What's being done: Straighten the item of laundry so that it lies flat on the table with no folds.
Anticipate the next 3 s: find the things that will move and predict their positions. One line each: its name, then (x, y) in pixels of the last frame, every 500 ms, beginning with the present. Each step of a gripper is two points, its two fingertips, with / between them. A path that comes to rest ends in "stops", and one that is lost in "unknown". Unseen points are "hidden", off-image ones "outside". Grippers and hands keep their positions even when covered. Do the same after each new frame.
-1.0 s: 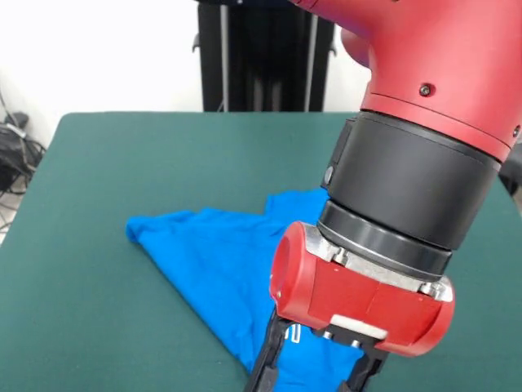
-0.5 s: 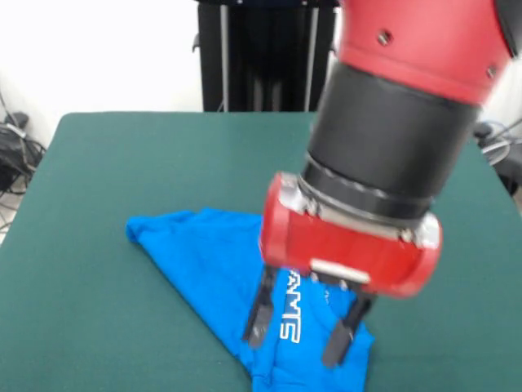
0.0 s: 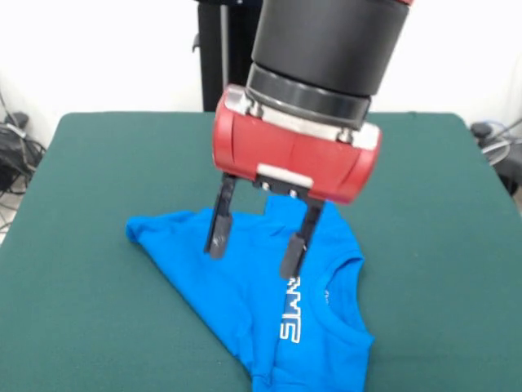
gripper: (285, 278)/(229, 263) (277, 248)/(226, 233) (279, 272)/(231, 260) (302, 313)/(258, 304) (299, 319)/(259, 312) (304, 328)/(267, 322) (302, 340)/(267, 335)

